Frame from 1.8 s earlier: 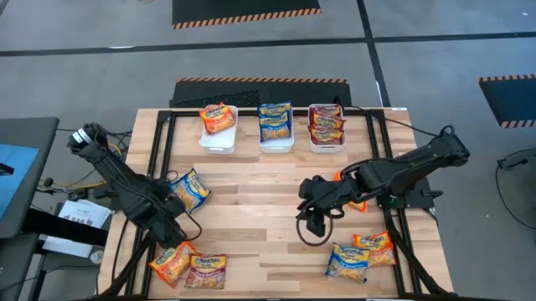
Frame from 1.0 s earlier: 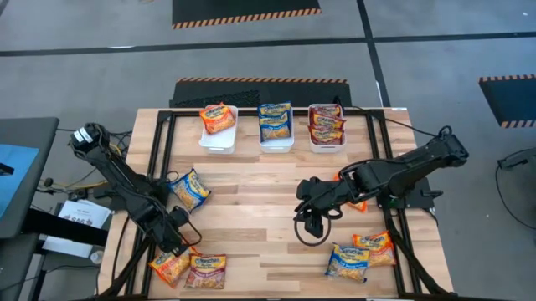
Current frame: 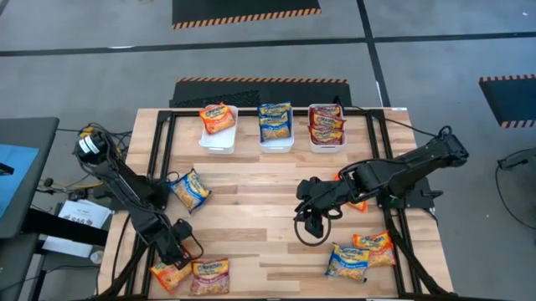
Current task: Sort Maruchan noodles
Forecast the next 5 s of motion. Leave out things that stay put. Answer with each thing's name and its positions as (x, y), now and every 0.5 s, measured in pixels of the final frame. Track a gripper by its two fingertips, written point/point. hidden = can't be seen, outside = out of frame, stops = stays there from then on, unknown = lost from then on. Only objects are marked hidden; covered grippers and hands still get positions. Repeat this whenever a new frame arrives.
orange noodle packet: (174, 269) (175, 264) (182, 240) (191, 234) (200, 229) (207, 224) (211, 222) (211, 221) (210, 220) (212, 217) (222, 207)
robot's left gripper: (176, 250)/(178, 253) (179, 247)/(179, 247) (183, 226)/(183, 226) (192, 222)/(192, 222) (198, 216)/(198, 216) (207, 214)/(207, 214) (210, 213)/(210, 213) (212, 211)/(212, 211) (213, 210)/(213, 210) (215, 207)/(215, 207) (222, 196)/(224, 200)
robot's right gripper: (294, 220)/(296, 211) (294, 219)/(295, 210) (279, 208)/(281, 200) (247, 214)/(248, 205) (229, 211)/(231, 202) (219, 209)/(222, 201) (220, 212)/(223, 204) (223, 214)/(226, 206) (225, 211)/(227, 207) (227, 211)/(227, 210) (239, 201)/(239, 201)

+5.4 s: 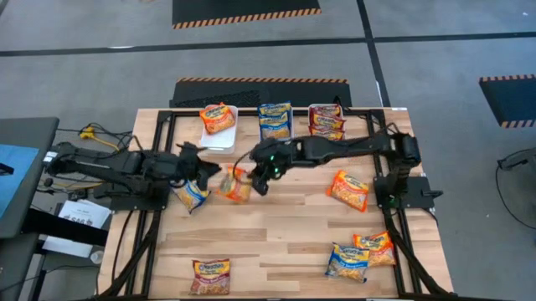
orange noodle packet: (234, 185) (242, 127) (243, 119) (245, 110) (245, 109) (244, 112) (244, 114) (245, 112) (231, 102) (217, 95) (215, 110)
robot's left gripper: (219, 164)/(222, 168) (215, 134)/(217, 136) (214, 115)/(216, 118) (228, 113)/(230, 117) (232, 111)/(233, 116) (231, 109)/(231, 114) (231, 111)/(231, 112) (232, 111)/(232, 112) (216, 99)/(216, 99) (208, 90)/(208, 90) (207, 102)/(207, 102)
robot's right gripper: (248, 176)/(248, 175) (260, 122)/(260, 121) (267, 104)/(268, 103) (266, 100)/(266, 99) (264, 104)/(264, 104) (262, 111)/(262, 110) (262, 111)/(262, 109) (269, 103)/(270, 96) (292, 88)/(293, 79) stops

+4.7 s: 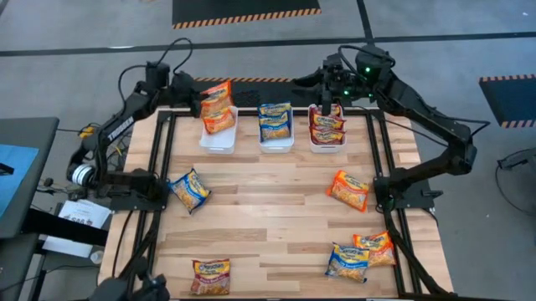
orange noodle packet: (215, 101) (215, 116) (220, 120) (220, 122) (217, 127) stops
robot's left gripper: (208, 95)/(208, 95) (211, 107)/(211, 107) (218, 112)/(218, 112) (215, 112)/(217, 113) (216, 108)/(220, 111) (221, 93)/(224, 95) (228, 99)/(227, 101) (221, 145)/(221, 150) (228, 176)/(228, 182) (227, 192)/(226, 198) (227, 195)/(225, 202)
robot's right gripper: (292, 91)/(294, 82) (292, 92)/(294, 83) (292, 92)/(294, 83) (292, 92)/(294, 83) (292, 92)/(294, 83) (294, 92)/(295, 83) (310, 98)/(309, 90) (328, 158)/(329, 151) (337, 202)/(342, 193) (349, 238)/(354, 228) (350, 246)/(355, 236)

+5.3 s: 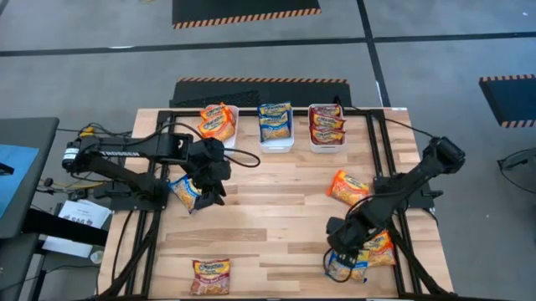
blue noodle packet: (348, 263) (348, 264) (347, 264) (342, 257) (323, 239) (296, 183) (278, 132) (272, 116) (273, 124) (274, 130) (275, 133)
robot's left gripper: (226, 196)/(224, 204) (227, 195)/(226, 202) (227, 194)/(226, 202) (226, 194)/(225, 202) (227, 190)/(227, 197) (229, 176)/(229, 183) (228, 156)/(230, 161) (226, 146)/(229, 150) stops
robot's right gripper: (345, 254)/(349, 242) (342, 259)/(346, 249) (341, 257)/(344, 252) (336, 254)/(336, 254) (319, 231)/(319, 231) (291, 179)/(291, 179) (276, 124)/(276, 124) (269, 101)/(269, 101) (270, 118)/(270, 118) (275, 125)/(275, 125) (277, 131)/(277, 126)

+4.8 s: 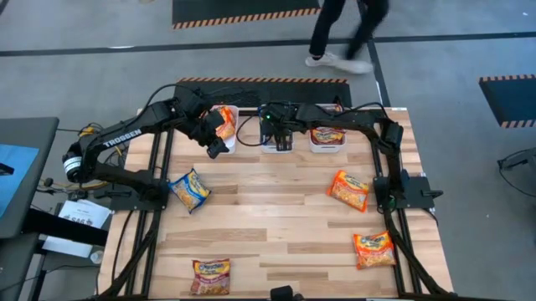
robot's left gripper: (226, 145)/(229, 150) (226, 145)/(229, 150) (225, 146)/(228, 150) (213, 162)/(216, 167) (210, 183)/(212, 189) (202, 207)/(203, 214) (192, 225)/(192, 233) (217, 222)/(218, 230) stops
robot's right gripper: (276, 129)/(276, 126) (273, 126)/(273, 120) (282, 125)/(283, 117) (295, 136)/(298, 129) (300, 167)/(303, 159) (306, 208)/(310, 199) (314, 226)/(318, 217) (331, 240)/(337, 234) (351, 246)/(363, 240) (358, 254)/(372, 250) (359, 256)/(373, 252)

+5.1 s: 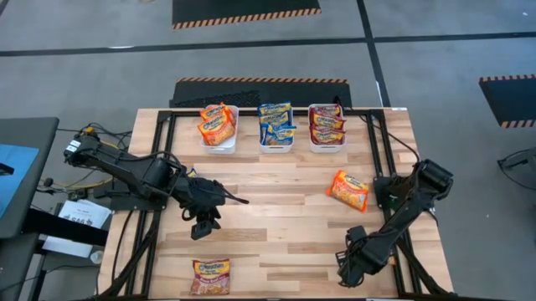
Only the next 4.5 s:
orange noodle packet: (374, 250) (379, 250) (372, 248) (366, 245) (333, 223) (297, 186) (275, 159) (265, 151) stops
robot's left gripper: (221, 219)/(220, 228) (220, 219)/(220, 228) (221, 218)/(221, 226) (226, 204)/(227, 213) (235, 183)/(239, 191) (247, 157)/(253, 159) (248, 148)/(254, 148) (249, 143)/(256, 143) stops
robot's right gripper: (358, 256)/(372, 253) (362, 255)/(372, 253) (365, 255)/(367, 254) (353, 257)/(354, 257) (323, 236)/(325, 235) (294, 196)/(296, 195) (277, 172)/(277, 170) (265, 162)/(266, 160) stops

